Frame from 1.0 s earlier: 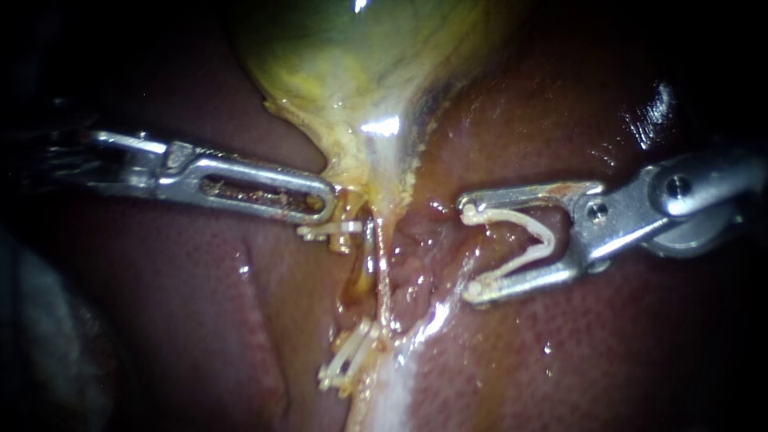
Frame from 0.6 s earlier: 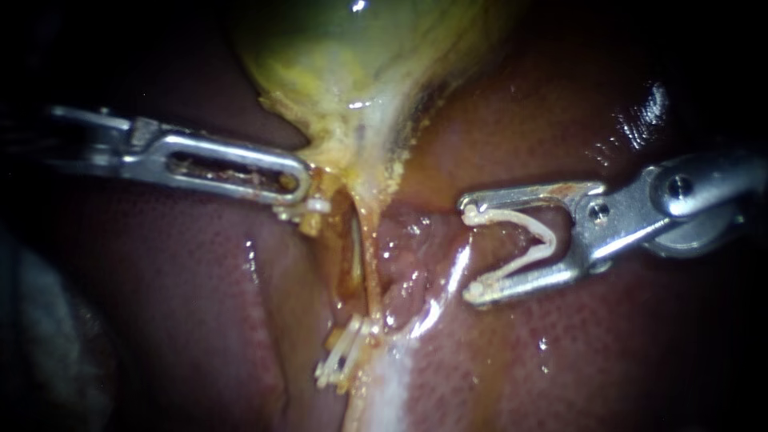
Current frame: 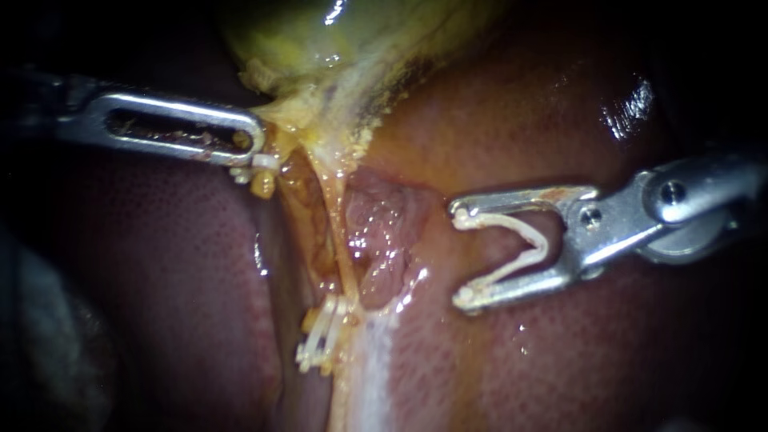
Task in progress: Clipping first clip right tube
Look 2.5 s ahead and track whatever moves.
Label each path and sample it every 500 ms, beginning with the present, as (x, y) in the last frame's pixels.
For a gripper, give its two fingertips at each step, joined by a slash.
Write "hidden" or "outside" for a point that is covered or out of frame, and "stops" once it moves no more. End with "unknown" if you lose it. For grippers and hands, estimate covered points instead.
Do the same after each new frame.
white surgical clip: (500, 254) (439, 259) (370, 284) (354, 293) (339, 302) (330, 307)
left gripper: (265, 133)/(263, 143) (264, 134)/(262, 144) (263, 134)/(260, 144) (259, 129)/(256, 139) (254, 124)/(252, 135) (252, 121)/(250, 132)
right gripper: (452, 208)/(456, 304) (397, 216)/(389, 305) (332, 245)/(320, 325) (315, 265)/(307, 326) (298, 284)/(293, 327) (288, 296)/(284, 328)

